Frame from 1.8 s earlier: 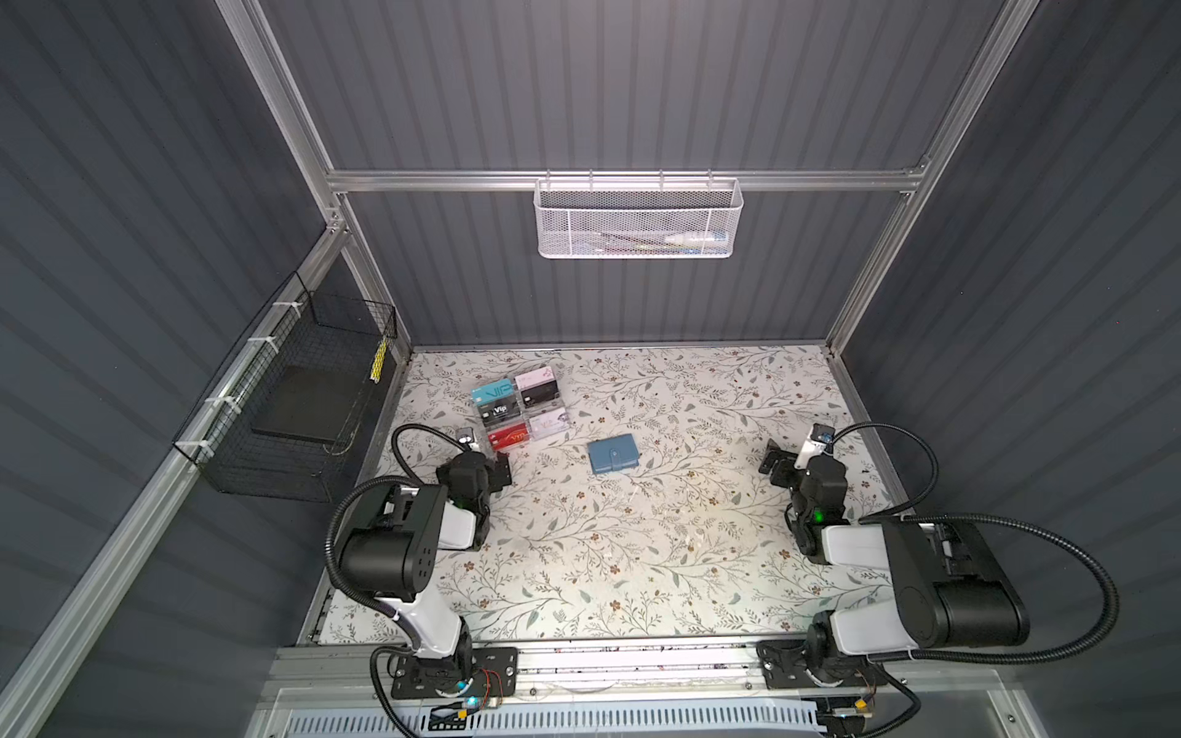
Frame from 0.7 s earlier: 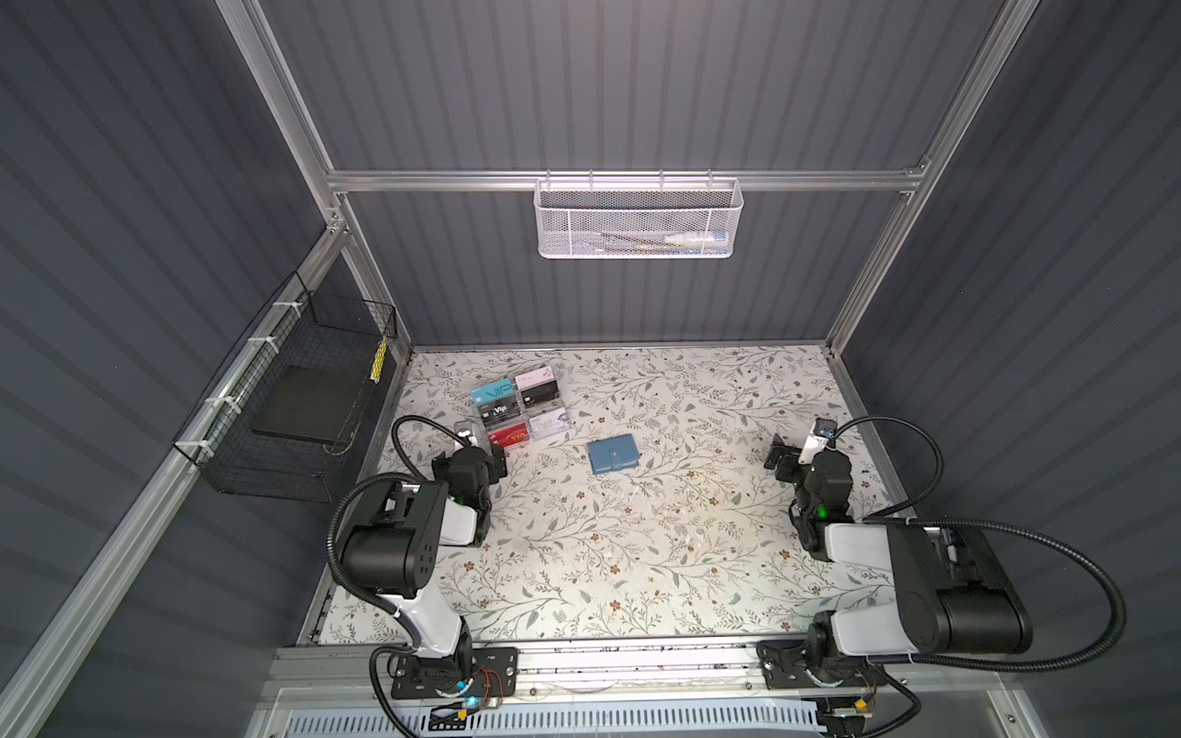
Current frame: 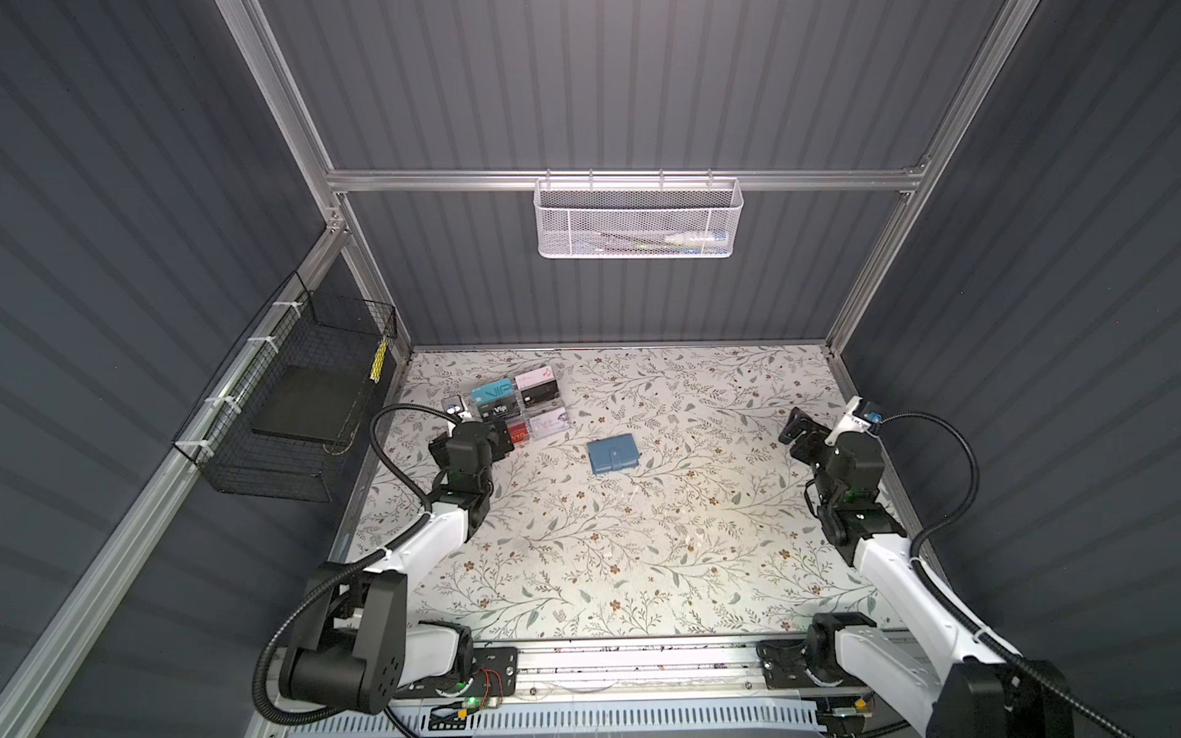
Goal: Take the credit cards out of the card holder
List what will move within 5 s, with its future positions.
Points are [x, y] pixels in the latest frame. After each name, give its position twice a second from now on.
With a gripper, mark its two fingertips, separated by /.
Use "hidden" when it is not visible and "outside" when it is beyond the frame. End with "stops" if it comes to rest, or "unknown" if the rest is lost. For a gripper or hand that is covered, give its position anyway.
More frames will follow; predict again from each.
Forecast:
robot's left gripper: [450, 434]/[496, 419] [544, 457]/[584, 451] [571, 455]/[604, 446] [579, 455]/[611, 444] [582, 465]/[613, 452] [575, 462]/[605, 447] [572, 441]/[599, 426] [597, 438]/[611, 424] [599, 439]/[610, 430] [598, 443]/[608, 436] [599, 441]/[606, 439]
robot's right gripper: [795, 410]/[839, 431] [693, 431]/[732, 436] [633, 443]/[666, 446] [620, 450]/[645, 454] [619, 453]/[630, 456] [625, 452]/[626, 453] [633, 442]/[634, 441] [631, 444]/[632, 443] [629, 437]/[630, 436] [628, 425]/[629, 424] [628, 417]/[629, 416]

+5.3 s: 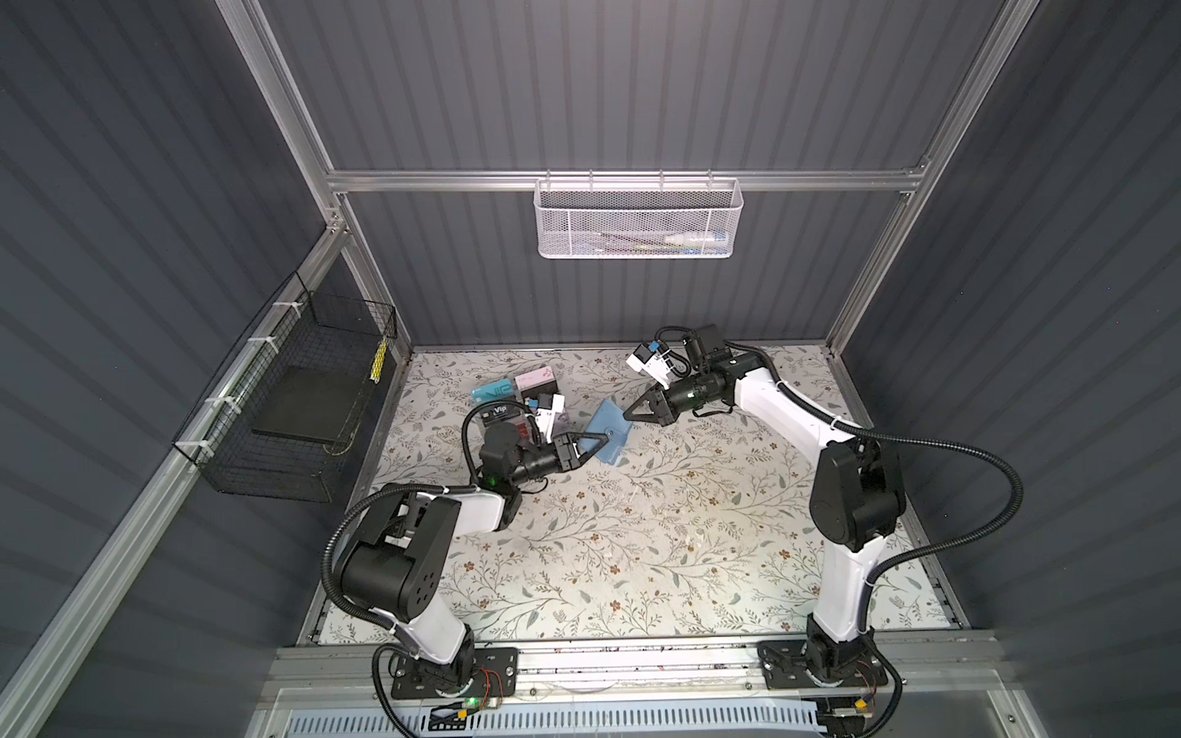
blue card holder: [607, 430] [603, 430] [590, 419] [588, 418] [585, 415] [585, 416] [584, 418] [584, 422] [585, 424] [590, 420] [597, 414]
robot's left gripper: [603, 440]/[608, 439] [600, 440]/[603, 440] [587, 428]/[592, 428] [587, 430]/[594, 431] [584, 426]/[590, 427] [585, 430]/[592, 430] [582, 431]/[589, 431] [580, 434]/[587, 435] [580, 438]/[587, 438] [585, 430]/[592, 430] [594, 426]/[600, 425]
robot's right gripper: [624, 417]/[625, 416] [623, 416]/[624, 415] [629, 402]/[658, 392] [600, 414]/[634, 417] [595, 422]/[620, 426] [590, 416]/[611, 420] [588, 421]/[600, 423] [591, 423]/[593, 423] [596, 429]/[598, 429] [623, 437]/[625, 438] [621, 432]/[626, 433]

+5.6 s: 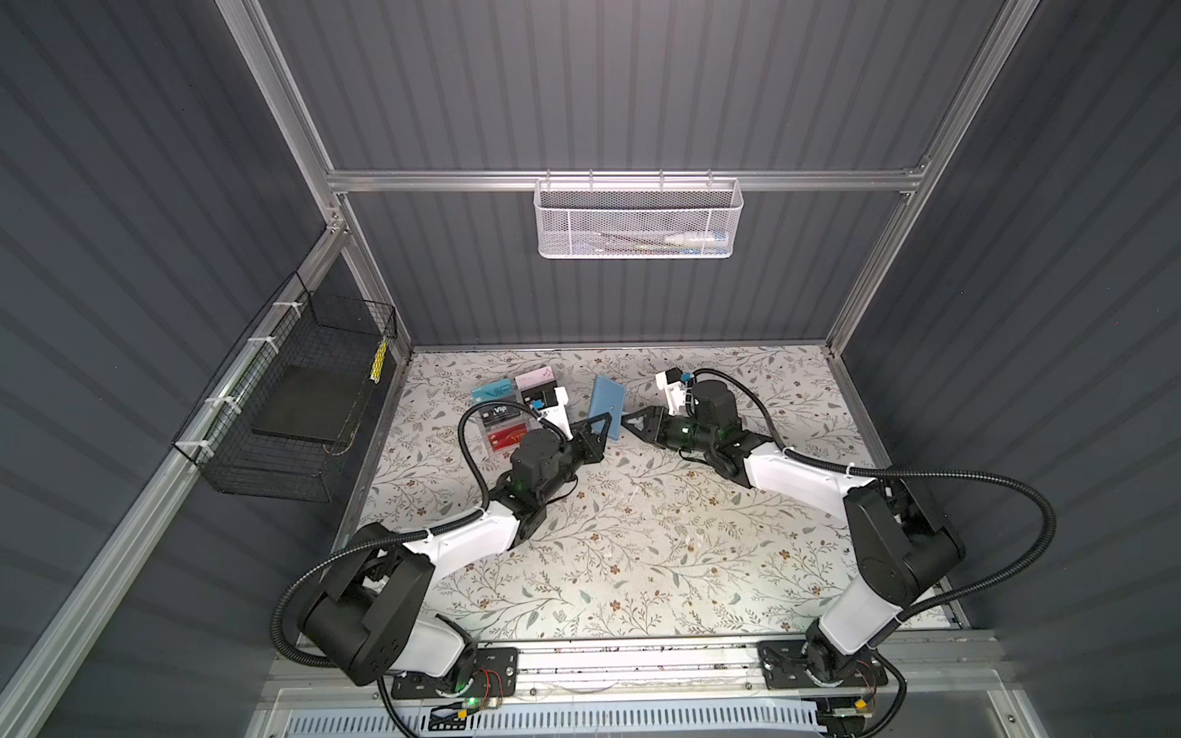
blue card holder: [605, 408] [609, 400] [614, 397] [616, 397] [617, 404] [618, 411] [629, 419] [636, 424] stops
robot's left gripper: [605, 417]/[610, 416] [610, 411]/[614, 409] [616, 408]/[618, 407] [617, 407]/[619, 405] [622, 416]/[630, 411] [614, 415]/[628, 408] [610, 425]/[633, 417] [612, 435]/[637, 428] stops
robot's right gripper: [620, 420]/[627, 423] [624, 412]/[629, 416] [626, 404]/[629, 408] [630, 403]/[630, 405] [629, 410]/[630, 411] [636, 416]/[637, 416] [646, 422]/[647, 422] stops

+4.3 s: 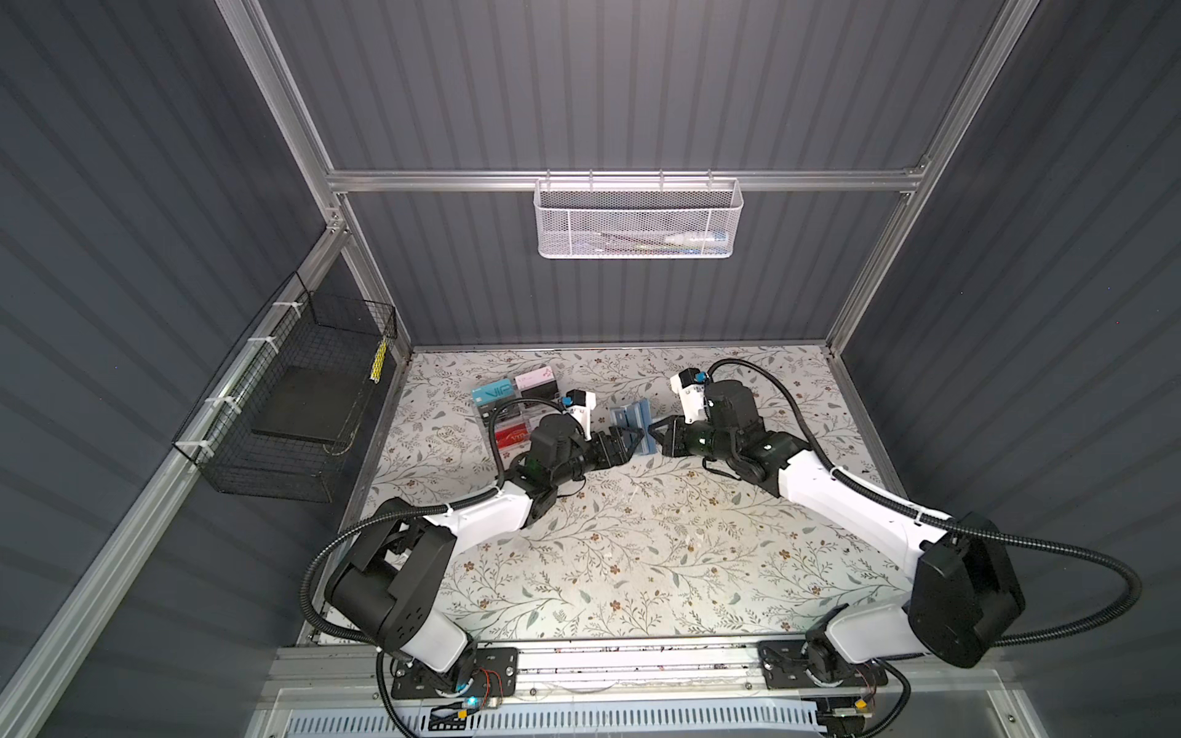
blue card holder: [637, 428] [633, 428] [631, 428] [626, 435] [628, 441] [632, 446] [631, 449] stops
robot's left gripper: [616, 439]/[642, 433] [618, 439]/[638, 435] [622, 437]/[633, 436] [621, 440]/[626, 440] [625, 448]/[630, 447] [628, 450]/[634, 450] [627, 453]/[633, 453] [625, 455]/[631, 455] [623, 455]/[629, 455] [614, 454]/[620, 454] [608, 455]/[614, 454]
robot's right gripper: [650, 428]/[652, 428] [649, 427]/[652, 427] [647, 426]/[649, 426] [640, 434]/[642, 434] [635, 436]/[647, 438] [628, 428]/[646, 431] [626, 425]/[644, 429] [625, 430]/[645, 432] [625, 428]/[644, 431] [627, 429]/[645, 432] [635, 440]/[654, 443]

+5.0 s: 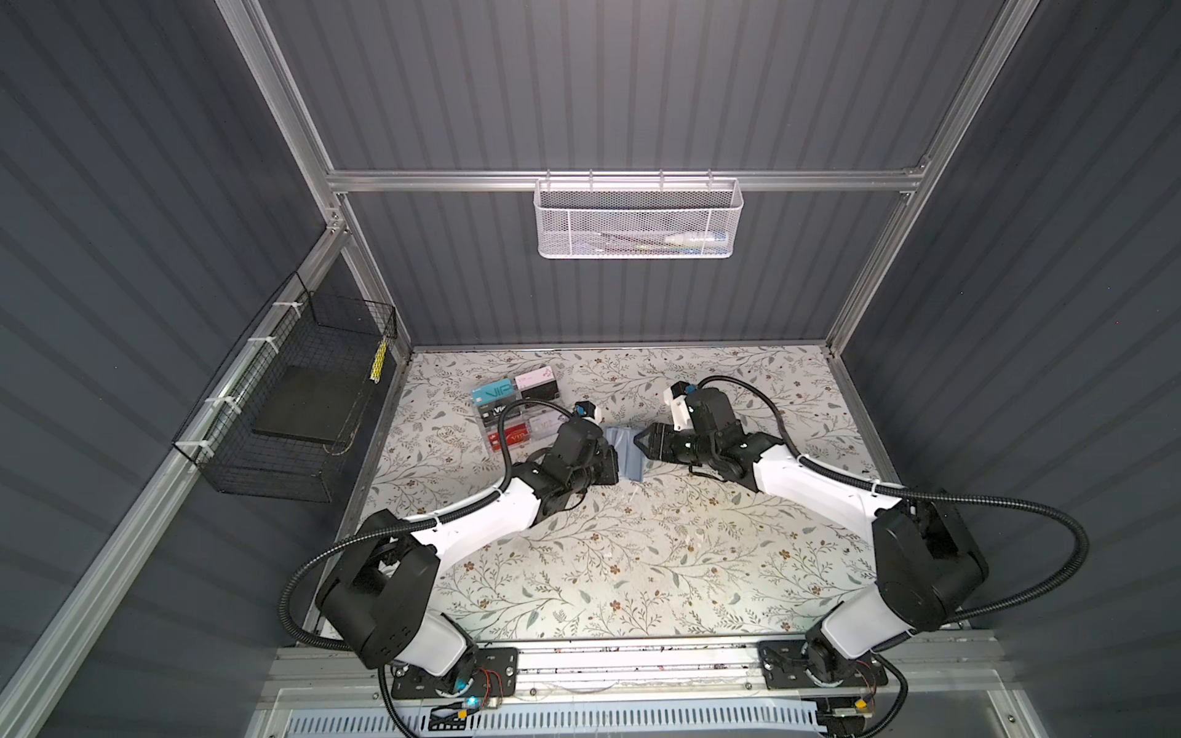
blue card holder: [624, 452] [628, 448] [626, 448] [625, 448] [621, 447] [618, 445] [618, 463] [620, 483] stops
robot's left gripper: [608, 455]/[614, 454] [609, 448]/[615, 448] [607, 452]/[613, 452] [607, 450]/[613, 450] [604, 446]/[615, 446] [600, 444]/[612, 443] [567, 461]/[598, 454] [574, 467]/[610, 455] [594, 461]/[625, 446] [597, 466]/[625, 448] [593, 476]/[620, 456]
robot's right gripper: [635, 440]/[654, 443] [627, 437]/[658, 440] [626, 439]/[657, 444] [629, 448]/[639, 450] [634, 443]/[636, 443] [628, 443]/[630, 444] [632, 464]/[634, 465] [637, 485]/[642, 486] [642, 485]/[665, 487] [639, 481]/[679, 480] [655, 491]/[698, 485]

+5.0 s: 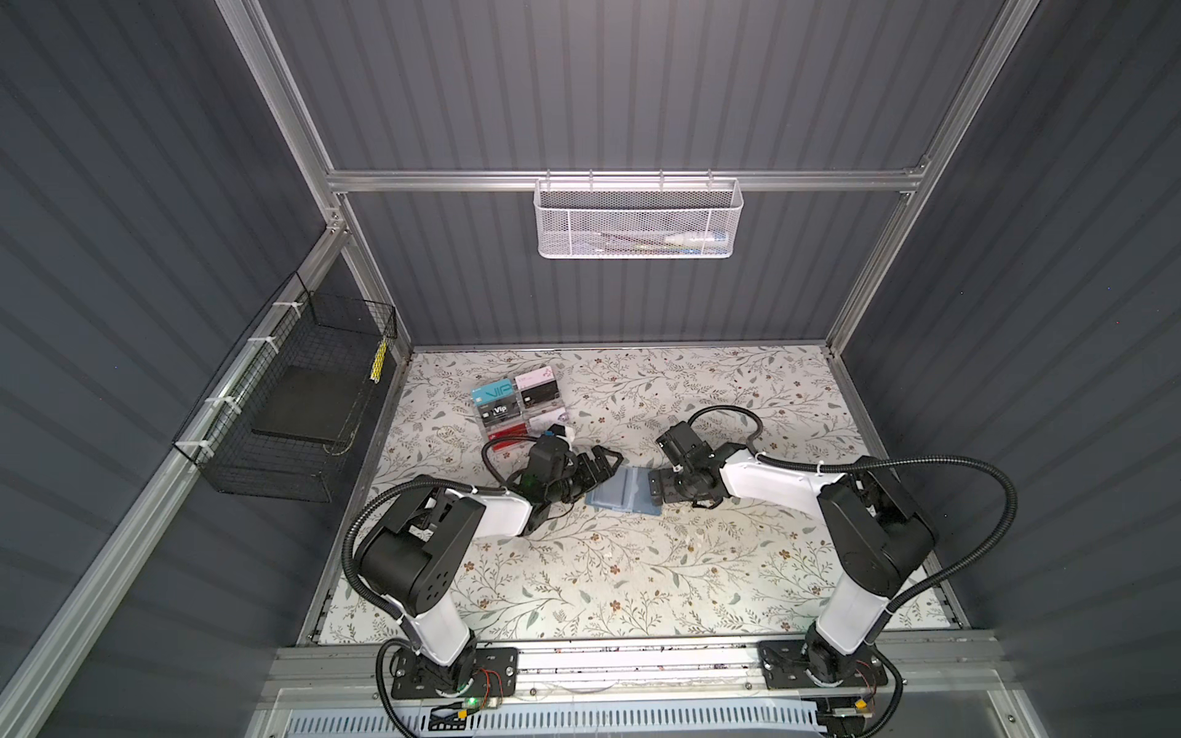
robot's left gripper: [593, 476]/[620, 456] [597, 476]/[622, 456] [599, 475]/[623, 454] [597, 475]/[622, 455] [599, 482]/[624, 462] [604, 479]/[627, 459] [614, 482]/[636, 461] [628, 474]/[649, 455] [634, 479]/[656, 459] [634, 478]/[654, 457] [621, 478]/[640, 455]
robot's right gripper: [655, 491]/[698, 485] [654, 489]/[696, 483] [652, 489]/[694, 483] [651, 487]/[693, 481] [651, 487]/[693, 481] [650, 484]/[691, 479] [650, 483]/[690, 480] [651, 482]/[690, 481] [661, 487]/[700, 489] [664, 486]/[701, 489] [642, 473]/[673, 480]

